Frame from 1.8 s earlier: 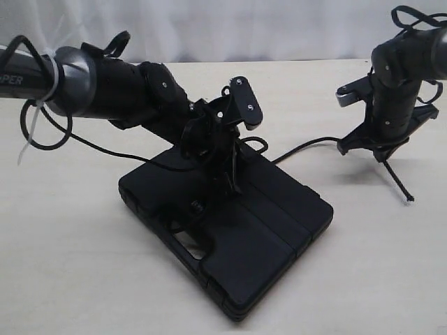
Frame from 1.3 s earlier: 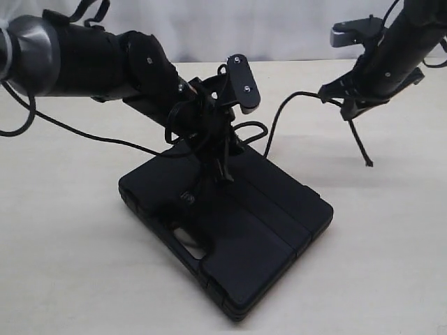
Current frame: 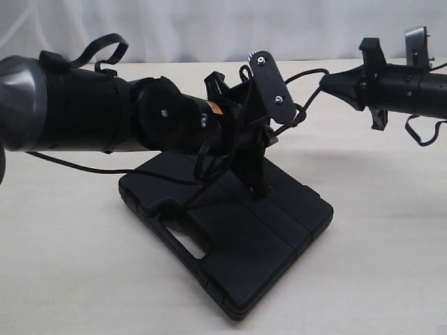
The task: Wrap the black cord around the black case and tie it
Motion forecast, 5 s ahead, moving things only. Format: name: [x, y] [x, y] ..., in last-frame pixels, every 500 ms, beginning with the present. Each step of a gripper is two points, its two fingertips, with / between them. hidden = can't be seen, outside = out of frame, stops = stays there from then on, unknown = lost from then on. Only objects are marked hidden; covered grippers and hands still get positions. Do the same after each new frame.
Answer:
black cord: [258, 134] [271, 146] [283, 158] [288, 162] [288, 161] [288, 160] [286, 156] [285, 153] [284, 151] [283, 145] [278, 141]
robot's left gripper: [275, 139]/[275, 140] [275, 146]/[275, 147] [274, 154]/[274, 155] [274, 147]/[275, 149] [275, 142]/[275, 144] [275, 142]/[275, 143] [275, 141]/[275, 142] [275, 142]/[275, 143] [275, 142]/[275, 143] [274, 143]/[275, 144] [274, 150]/[275, 151]
robot's right gripper: [321, 84]/[321, 87] [338, 34]/[338, 36] [302, 30]/[303, 31] [390, 130]/[415, 160] [401, 146]/[416, 182] [373, 138]/[384, 169] [373, 146]/[374, 148] [393, 122]/[397, 125] [368, 131]/[386, 153] [348, 120]/[354, 127] [288, 109]/[315, 119]

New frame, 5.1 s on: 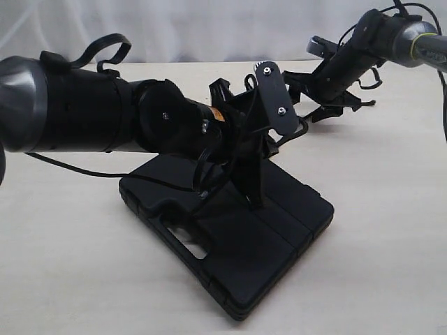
black plastic case: [226, 223] [239, 212] [247, 206] stops
black cord: [277, 141] [275, 146] [264, 141] [247, 127] [245, 127] [244, 128] [241, 128] [232, 130] [239, 127] [243, 126] [243, 131]
robot's left gripper: [274, 150]/[275, 151] [273, 156]/[274, 158] [268, 143]/[269, 145] [229, 90]/[230, 91] [231, 105]/[232, 106] [231, 107]/[232, 108] [231, 111]/[232, 112] [221, 95]/[223, 96] [222, 98]/[223, 99] [246, 93]/[247, 94] [247, 98]/[248, 99]
robot's right gripper: [284, 111]/[313, 122] [329, 130]/[331, 129] [302, 114]/[304, 113] [296, 95]/[300, 93] [275, 103]/[293, 100] [286, 116]/[288, 115] [285, 100]/[287, 98] [280, 130]/[281, 127] [303, 140]/[305, 138] [301, 143]/[302, 141] [297, 142]/[299, 140]

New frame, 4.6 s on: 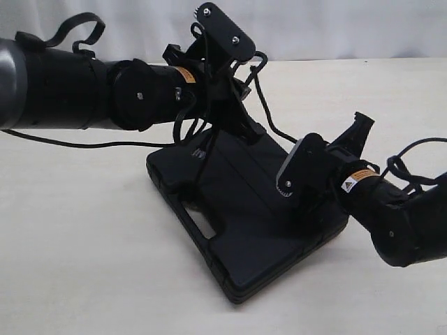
black cord: [243, 126] [244, 132] [244, 138] [244, 144] [250, 148] [251, 148] [253, 145] stops
robot's left gripper: [247, 91]/[248, 92] [247, 98]/[248, 99] [247, 79]/[249, 80] [246, 127]/[247, 128] [272, 134]/[279, 141] [253, 107]/[284, 138] [251, 81]/[254, 122] [262, 101]/[245, 132] [260, 101]/[260, 103] [247, 70]/[247, 71] [245, 78]/[244, 79]
robot's right gripper: [301, 149]/[303, 146] [297, 142]/[299, 140] [298, 139]/[300, 136] [298, 130]/[299, 128] [301, 130]/[303, 128] [297, 130]/[299, 127] [297, 129]/[299, 127] [297, 129]/[299, 127] [290, 130]/[292, 128] [276, 146]/[303, 123] [283, 76]/[315, 67]

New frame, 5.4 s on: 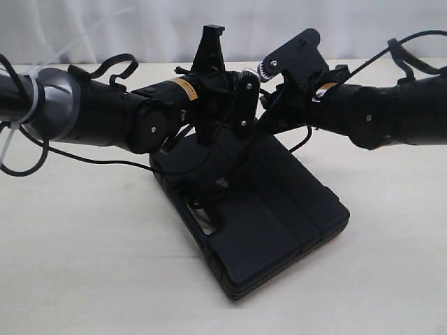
black cord: [251, 142] [258, 145] [260, 144] [262, 142] [267, 137] [272, 132] [277, 128] [281, 130] [288, 132] [293, 134] [294, 145]
robot's left gripper: [244, 80]/[244, 81] [245, 40]/[245, 41] [247, 30]/[247, 33] outside/[257, 24] outside/[285, 48] [232, 47]/[243, 59] [205, 52]/[205, 52] [213, 66]/[213, 66] [216, 71]/[216, 71] [216, 71]/[216, 71] [219, 78]/[219, 78]
robot's right gripper: [262, 105]/[278, 95] [278, 130]/[293, 121] [294, 135]/[310, 127] [295, 136]/[310, 128] [320, 122]/[337, 116] [380, 97]/[390, 96] [308, 122]/[311, 120] [306, 93]/[308, 92] [369, 123]/[371, 123] [279, 106]/[281, 106] [369, 132]/[371, 132]

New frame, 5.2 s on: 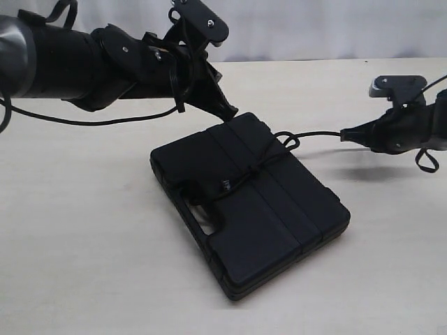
robot's left gripper: [220, 78]/[220, 78] [183, 34]/[183, 34] outside outside outside outside outside outside outside outside outside
robot's right gripper: [363, 143]/[365, 143] [372, 78]/[374, 78] [430, 38]/[433, 38] outside stops

